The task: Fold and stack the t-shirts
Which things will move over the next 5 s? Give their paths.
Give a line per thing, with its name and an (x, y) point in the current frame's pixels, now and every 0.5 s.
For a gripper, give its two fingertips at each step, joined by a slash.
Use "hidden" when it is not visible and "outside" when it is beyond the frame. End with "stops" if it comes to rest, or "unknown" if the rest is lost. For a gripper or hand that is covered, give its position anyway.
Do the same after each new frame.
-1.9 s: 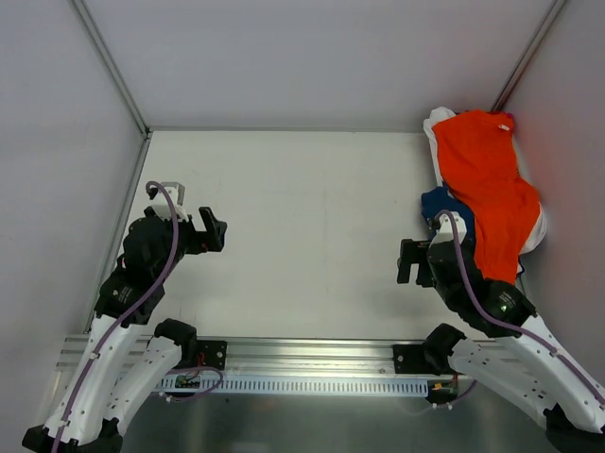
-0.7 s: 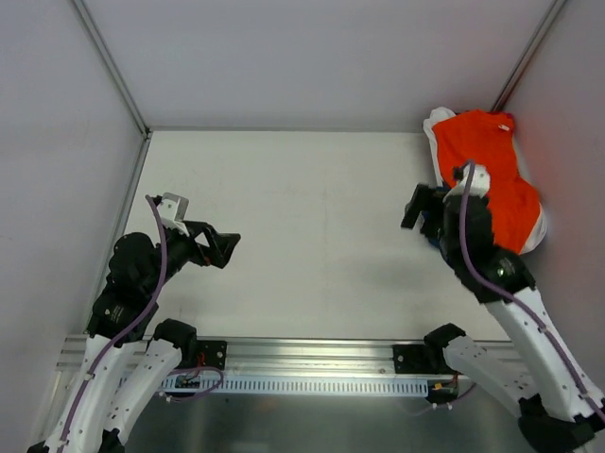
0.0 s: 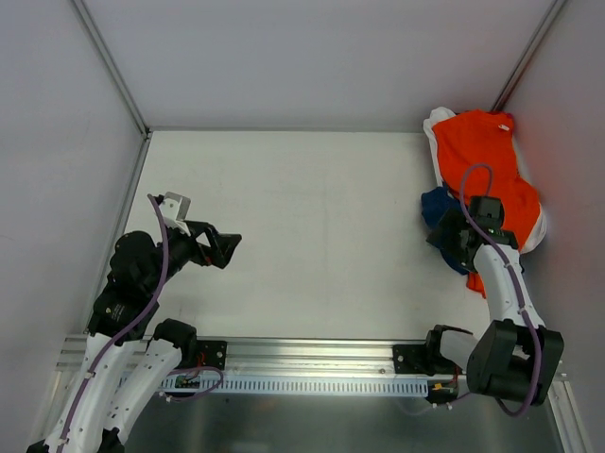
orange t-shirt: (488, 193) (488, 193) (488, 193) (488, 193) (487, 193) (482, 189) (389, 211) (277, 245) (274, 268) (296, 283) (305, 291)
robot's left gripper: (208, 223)/(240, 234) (212, 224)/(243, 235) (224, 229)/(253, 243) (225, 229)/(254, 242) (226, 229)/(255, 243) (226, 229)/(255, 243) (223, 228)/(253, 241) (213, 224)/(245, 236) (204, 222)/(238, 235) (239, 237)/(256, 260) (211, 300)/(197, 345)
robot's right gripper: (431, 243)/(460, 262) (458, 244)/(487, 266) (476, 260)/(497, 288) (475, 264)/(487, 280) (481, 269)/(481, 269) (460, 218)/(460, 218) (345, 154)/(345, 154) (249, 208)/(249, 208) (431, 223)/(431, 223) (442, 238)/(442, 238) (420, 226)/(420, 226)

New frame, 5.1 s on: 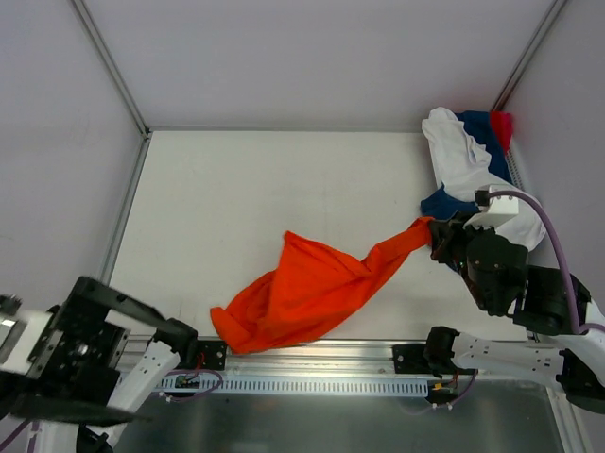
orange t-shirt: (312, 291) (351, 287) (347, 291) (342, 294) (341, 294) (341, 294) (341, 294) (341, 294) (341, 294) (331, 287) (319, 280)
robot's left gripper: (182, 332)/(147, 417) (204, 299)/(190, 370) (240, 249)/(265, 244) (286, 282)/(313, 283) (318, 288)/(344, 291) (311, 287)/(338, 291) (307, 292)/(333, 294) (315, 297)/(340, 299) (321, 297)/(336, 299) (327, 298)/(327, 298) (285, 230)/(285, 230)
robot's right gripper: (433, 220)/(433, 220) (448, 222)/(448, 222) (433, 237)/(433, 237) (422, 247)/(422, 247) (421, 251)/(421, 251) (418, 251)/(418, 251) (417, 253)/(417, 253) (417, 255)/(417, 255) (416, 256)/(416, 256) (418, 257)/(418, 257) (419, 249)/(419, 249)

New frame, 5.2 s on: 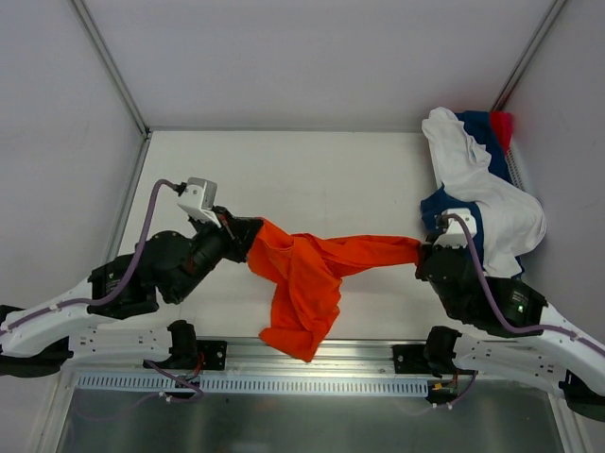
orange t-shirt: (316, 277) (319, 260) (326, 244) (340, 250) (329, 256) (301, 333) (330, 416) (372, 430) (331, 395) (329, 355) (326, 334)
robot's left gripper: (260, 219)/(262, 219) (189, 186)/(191, 187) (134, 203)/(134, 205) (196, 196)/(196, 197) (138, 234)/(138, 235) (84, 368)/(83, 371) outside outside (234, 306)/(234, 308) (251, 245)/(252, 246) (254, 216)/(254, 217)
robot's right gripper: (421, 244)/(421, 244) (471, 197)/(471, 197) (538, 167)/(538, 167) (458, 162)/(458, 162) (518, 204)/(518, 204) (437, 286)/(437, 286) (567, 408)/(567, 408) (532, 385)/(532, 385) (418, 276)/(418, 276) (420, 256)/(420, 256) (406, 228)/(406, 228)

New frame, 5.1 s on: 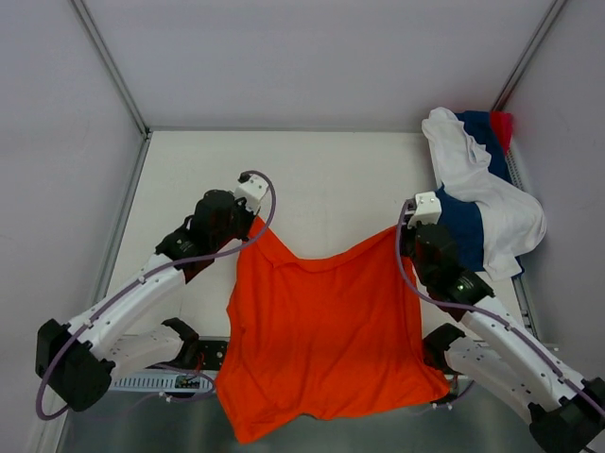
orange t-shirt: (325, 331) (315, 261) (308, 210) (327, 290) (353, 407) (324, 338) (307, 273) (305, 234) stops
robot's left gripper: (252, 213)/(253, 214) (251, 155)/(252, 155) (255, 124)/(256, 124) (139, 211)/(140, 213) (107, 388)/(108, 390) (230, 176)/(231, 177) (252, 167)/(252, 167) (233, 136)/(255, 145) (220, 107)/(247, 113) (225, 133)/(253, 132) (248, 193)/(275, 194)
robot's right gripper: (405, 225)/(405, 225) (410, 190)/(410, 190) (403, 166)/(403, 166) (500, 174)/(500, 174) (544, 289)/(544, 289) (433, 190)/(433, 190) (387, 187)/(387, 187) (373, 142)/(396, 135) (392, 144)/(418, 137) (362, 146)/(397, 140) (354, 231)/(377, 232)

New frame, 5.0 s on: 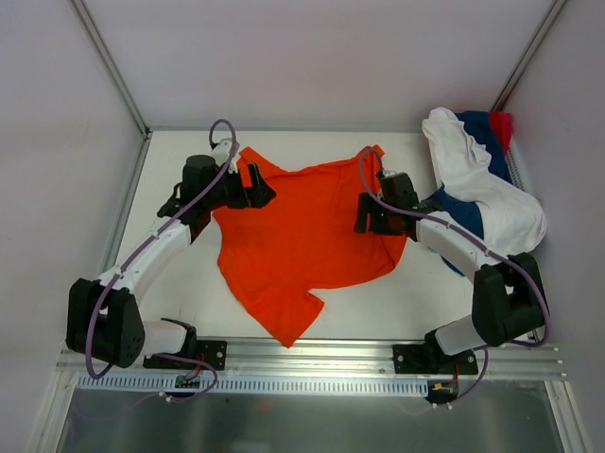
orange t-shirt: (305, 233) (305, 233) (305, 233) (303, 230) (299, 226) (299, 226) (299, 226) (296, 224) (279, 217) (272, 214) (272, 214)
robot's left gripper: (247, 192)/(274, 192) (241, 213)/(256, 209) (246, 199)/(247, 199) (235, 200)/(235, 199) (222, 191)/(223, 191) (215, 162)/(217, 161) (226, 172)/(226, 172) (226, 208)/(226, 208) (204, 196)/(205, 196) (195, 159)/(219, 145) (240, 172)/(265, 161)
robot's right gripper: (356, 228)/(379, 230) (349, 261)/(371, 262) (397, 272)/(417, 273) (415, 282)/(435, 283) (426, 283)/(448, 283) (429, 281)/(452, 281) (415, 282)/(440, 283) (424, 284)/(447, 285) (438, 285)/(465, 286) (436, 283)/(465, 284) (353, 249)/(381, 249)

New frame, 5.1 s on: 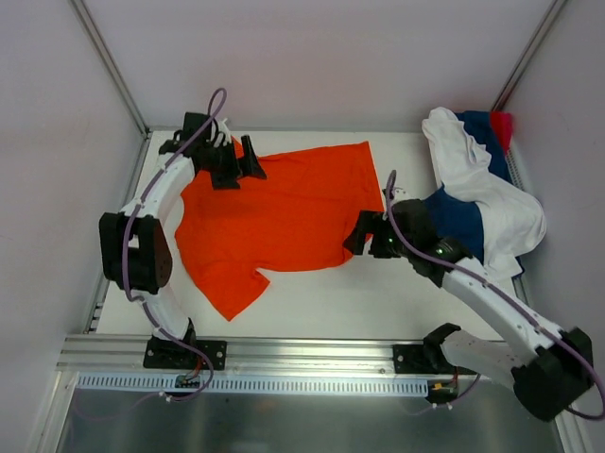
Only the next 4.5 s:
robot's left gripper: (240, 186)/(265, 176) (237, 226)/(263, 219) (238, 227)/(262, 223) (241, 231)/(264, 226) (241, 231)/(264, 227) (241, 233)/(264, 229) (241, 234)/(264, 229) (241, 233)/(264, 229) (239, 235)/(263, 230) (228, 265)/(255, 252)
robot's right gripper: (345, 243)/(371, 245) (332, 217)/(355, 220) (337, 217)/(361, 220) (345, 217)/(358, 219) (349, 220)/(354, 220) (352, 221)/(352, 221) (375, 227)/(375, 227) (382, 258)/(396, 261) (382, 258)/(415, 266) (384, 252)/(415, 260)

